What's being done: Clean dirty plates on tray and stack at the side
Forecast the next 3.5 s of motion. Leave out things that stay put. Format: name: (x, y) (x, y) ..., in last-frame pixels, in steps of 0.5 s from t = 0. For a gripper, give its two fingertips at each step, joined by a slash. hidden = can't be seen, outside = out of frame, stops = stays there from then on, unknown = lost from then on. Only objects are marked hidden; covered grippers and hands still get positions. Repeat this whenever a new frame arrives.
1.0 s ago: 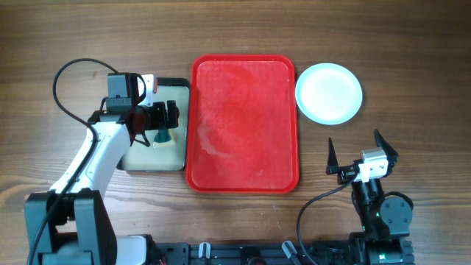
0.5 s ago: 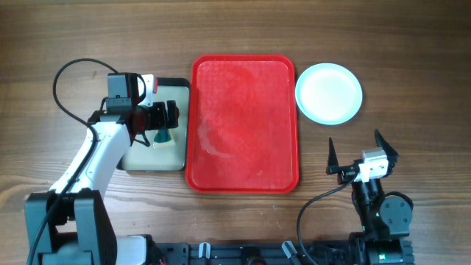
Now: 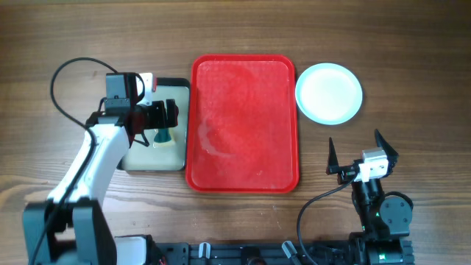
robot's left gripper: (143, 112)/(176, 110) (92, 97)/(144, 102) (109, 184)/(156, 189) (110, 184)/(156, 189) (85, 144)/(145, 157) (110, 129)/(161, 141) (125, 139)/(164, 141) (122, 140)/(162, 140)

